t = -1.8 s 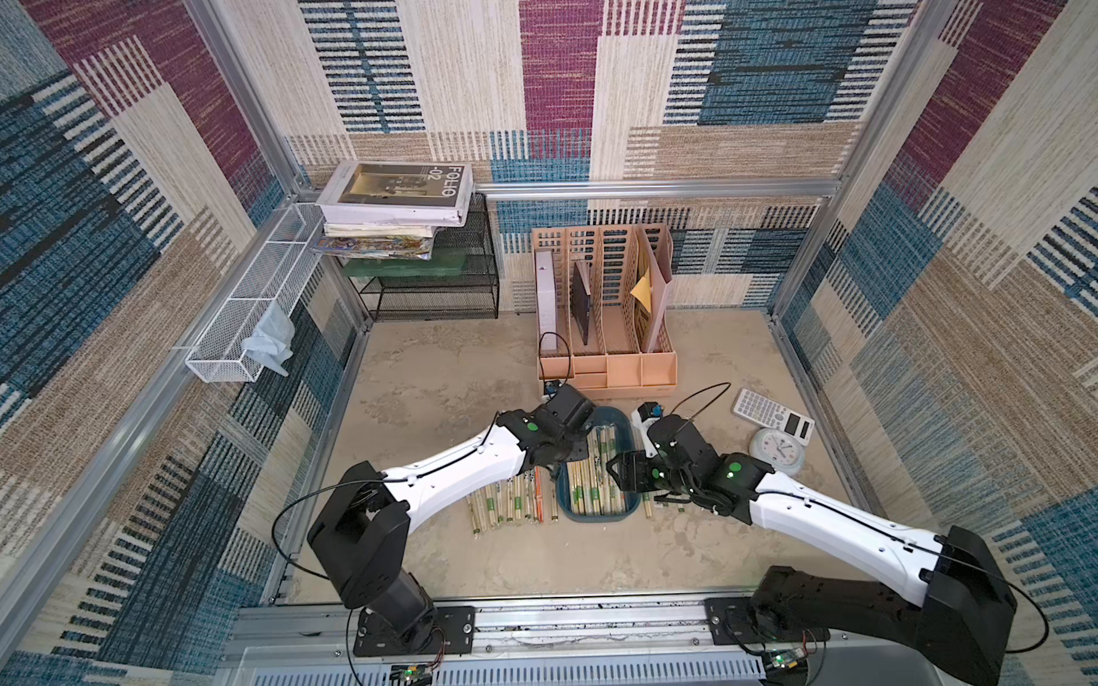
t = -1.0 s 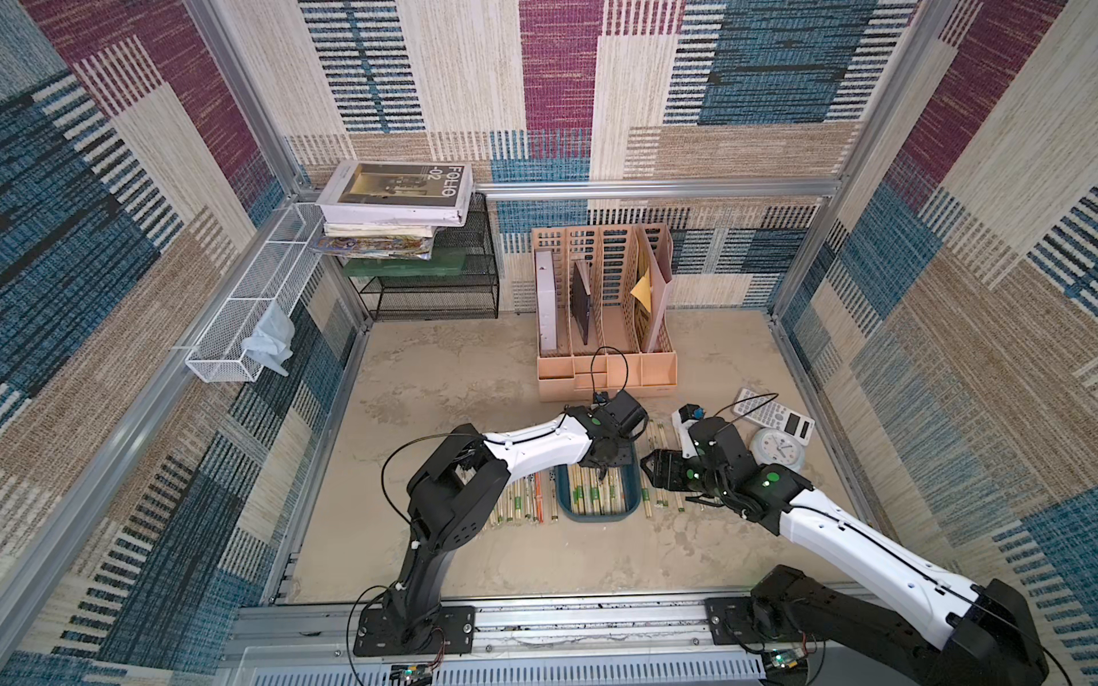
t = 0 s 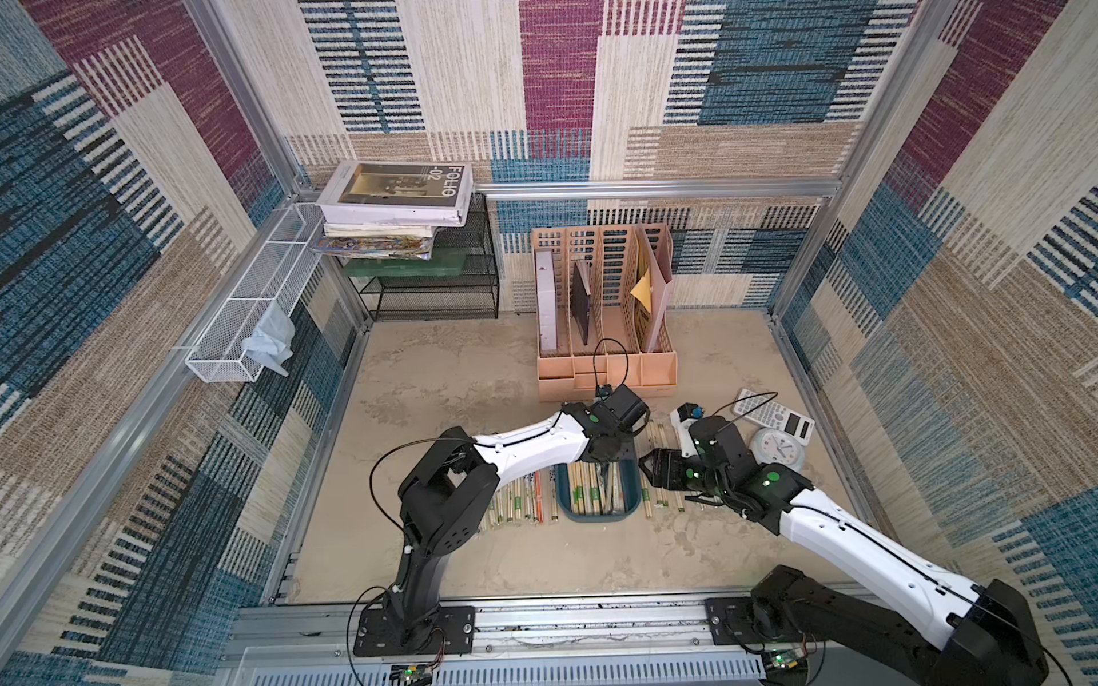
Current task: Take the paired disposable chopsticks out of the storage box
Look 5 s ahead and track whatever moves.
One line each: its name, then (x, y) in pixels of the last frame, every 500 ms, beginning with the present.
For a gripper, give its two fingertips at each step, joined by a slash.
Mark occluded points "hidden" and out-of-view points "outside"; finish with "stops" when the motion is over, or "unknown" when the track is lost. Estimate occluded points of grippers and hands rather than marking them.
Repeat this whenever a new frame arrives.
robot's left gripper: (615, 449)/(618, 449) (602, 437)/(605, 437) (596, 452)/(600, 452) (592, 454)/(599, 454) (590, 458)/(596, 458) (593, 456)/(595, 456) (590, 437)/(592, 437) (582, 446)/(584, 446) (580, 445)/(583, 445) (576, 443)/(583, 443) (573, 451)/(581, 451)
robot's right gripper: (639, 463)/(668, 464) (630, 464)/(658, 464) (629, 464)/(658, 464) (629, 464)/(658, 464) (629, 464)/(658, 463) (629, 463)/(657, 463) (622, 464)/(650, 463) (609, 467)/(637, 464) stops

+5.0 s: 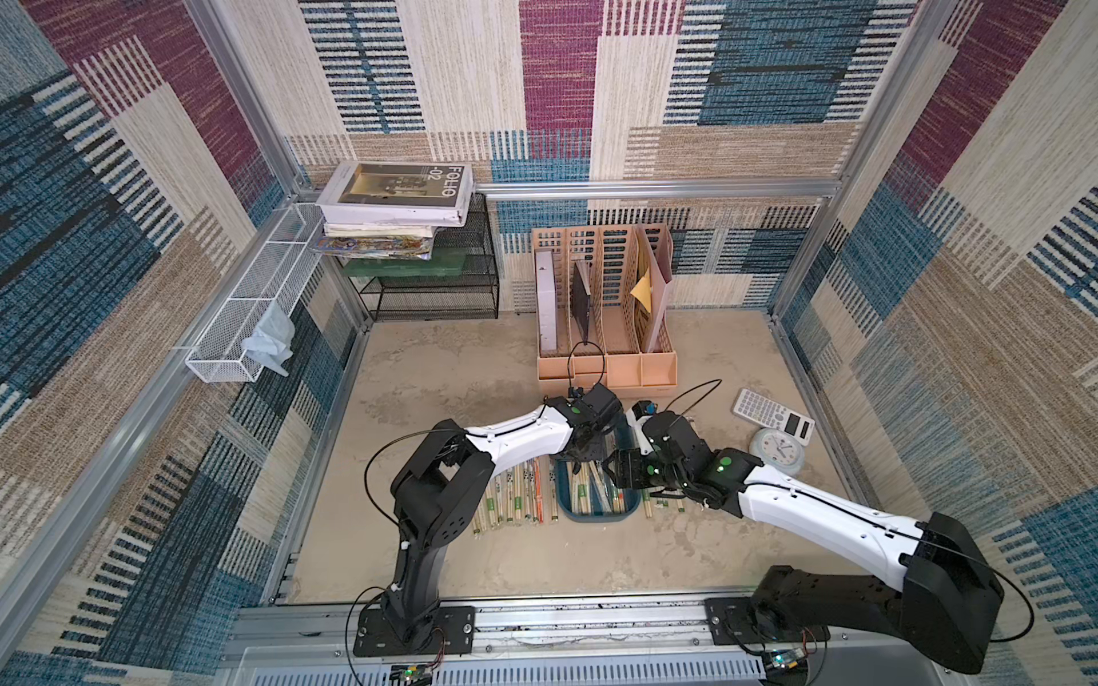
wrapped chopstick pair: (592, 470) (592, 468) (588, 460) (578, 451) (496, 470) (467, 487) (460, 496) stops
robot's left gripper: (574, 451)/(581, 451) (575, 453)/(578, 453) (577, 442)/(581, 442) (574, 434)/(576, 434) (495, 454)/(497, 453) (455, 478)/(457, 477) (448, 482)/(450, 482) (441, 472)/(458, 468) (462, 466)/(481, 458) (493, 469)/(511, 460) (499, 468)/(518, 460)
robot's right gripper: (604, 465)/(632, 462) (604, 465)/(632, 462) (604, 465)/(632, 462) (601, 462)/(629, 459) (582, 464)/(610, 458) (575, 464)/(603, 457) (579, 460)/(607, 453) (584, 456)/(613, 451) (584, 457)/(613, 451) (590, 464)/(609, 458) (589, 464)/(604, 459)

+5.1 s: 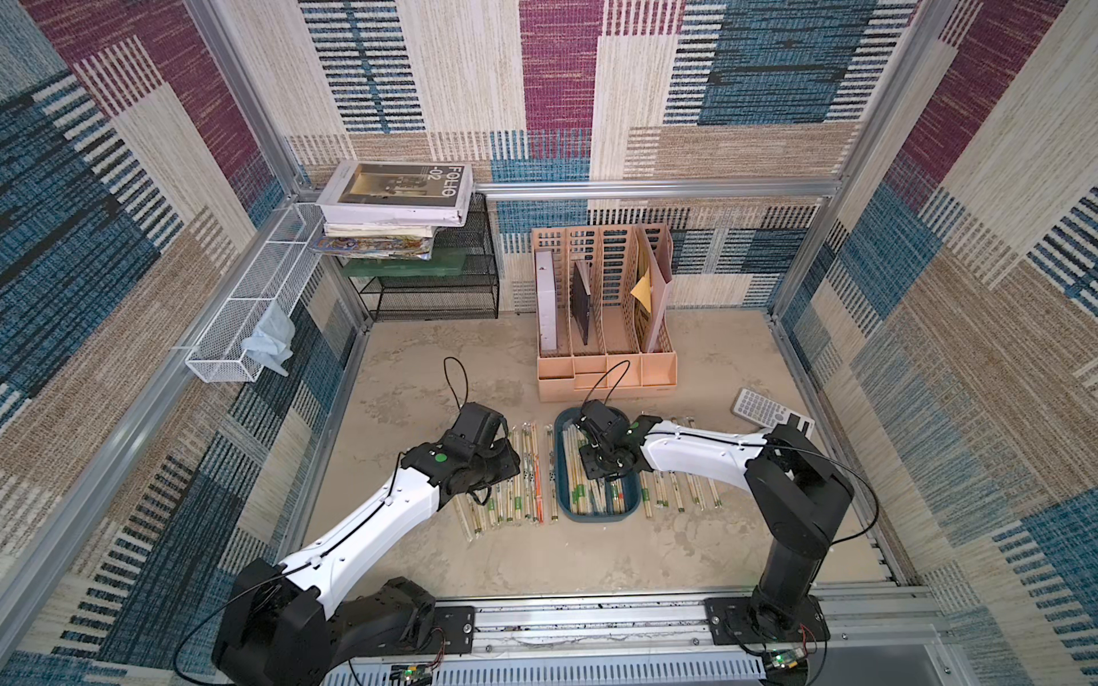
wrapped chopstick pair: (600, 470) (600, 470) (603, 466) (606, 461) (621, 459) (662, 461) (703, 464) (723, 465) stops
robot's left gripper: (500, 468)/(518, 460) (501, 466)/(520, 458) (503, 466)/(521, 458) (504, 462)/(523, 454) (506, 460)/(524, 452) (514, 457)/(533, 451) (518, 454)/(537, 449) (518, 454)/(537, 449) (515, 454)/(535, 449) (497, 446)/(517, 440) (484, 450)/(505, 443)
robot's right gripper: (588, 464)/(603, 460) (584, 463)/(598, 458) (586, 465)/(593, 463) (590, 454)/(594, 453) (610, 441)/(613, 440) (676, 438)/(679, 438) (725, 450)/(728, 450) (721, 456)/(737, 455) (672, 433)/(698, 433) (592, 449)/(613, 446) (574, 461)/(588, 458)

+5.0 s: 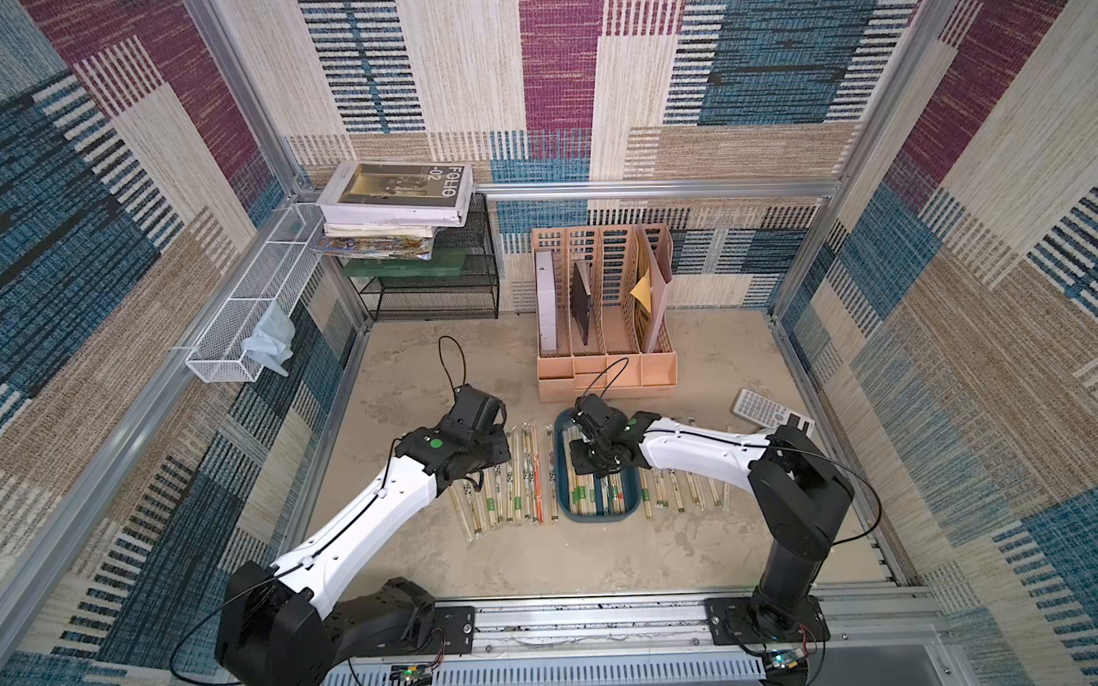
wrapped chopstick pair: (583, 470) (583, 470) (584, 464) (603, 454) (636, 442) (649, 462) (647, 471) stops
robot's left gripper: (484, 450)/(505, 443) (482, 453)/(503, 446) (484, 453)/(504, 447) (489, 452)/(509, 445) (511, 448)/(530, 443) stops
robot's right gripper: (574, 461)/(588, 458) (572, 463)/(582, 461) (576, 459)/(580, 458) (590, 443)/(593, 443) (634, 424)/(636, 425) (651, 452)/(653, 452) (644, 459)/(647, 459) (635, 440)/(653, 439) (636, 445)/(656, 444) (630, 451)/(660, 452) (619, 442)/(655, 448)

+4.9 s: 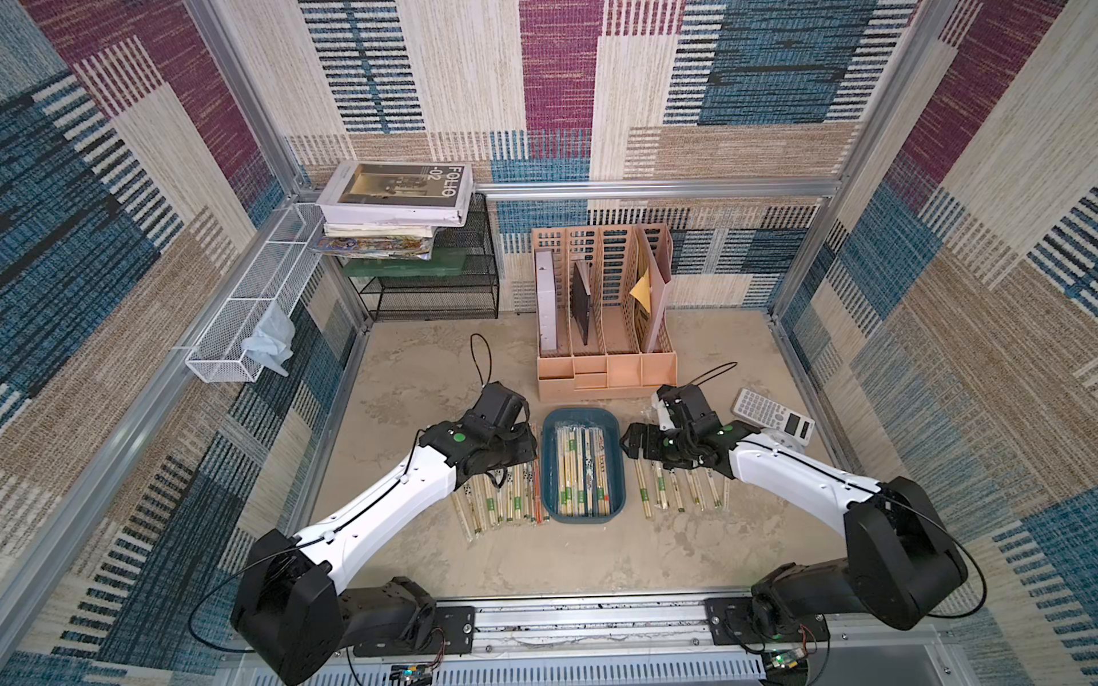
robot's left gripper: (516, 449)/(535, 443) (526, 454)/(545, 449) (565, 434)/(584, 429) (519, 435)/(539, 429) (498, 446)/(519, 440) (497, 450)/(518, 444) (500, 450)/(520, 445) (501, 450)/(521, 444) (501, 449)/(521, 444) (502, 449)/(522, 444) (511, 450)/(530, 444)
robot's right gripper: (620, 444)/(657, 449) (620, 441)/(652, 449) (627, 438)/(659, 445) (590, 438)/(616, 435) (579, 460)/(595, 455) (584, 465)/(597, 461) (582, 461)/(594, 457) (584, 464)/(594, 461) (584, 463)/(591, 461) (587, 458)/(590, 457) (586, 442)/(588, 441)

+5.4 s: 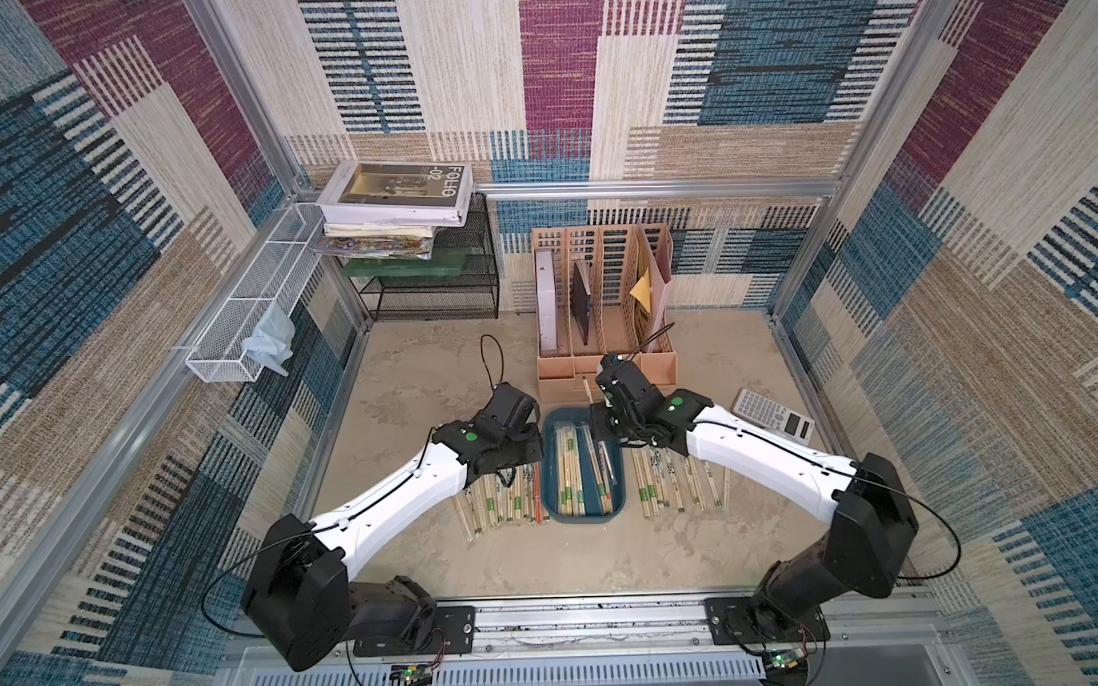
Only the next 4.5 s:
wrapped chopstick pair: (600, 429) (640, 456) (630, 473) (624, 480) stops
wrapped chopstick pair: (595, 468) (595, 468) (594, 469) (587, 470) (587, 470) (587, 470) (587, 470) (588, 467) (586, 457) (585, 437)
robot's right gripper: (597, 418)/(598, 418) (637, 444)/(639, 444) (625, 460)/(629, 459) (615, 447)/(638, 447) (580, 447)/(598, 443) (577, 454)/(591, 451) (575, 454)/(587, 451) (580, 451)/(584, 451) (578, 441)/(581, 440) (584, 415)/(587, 414)

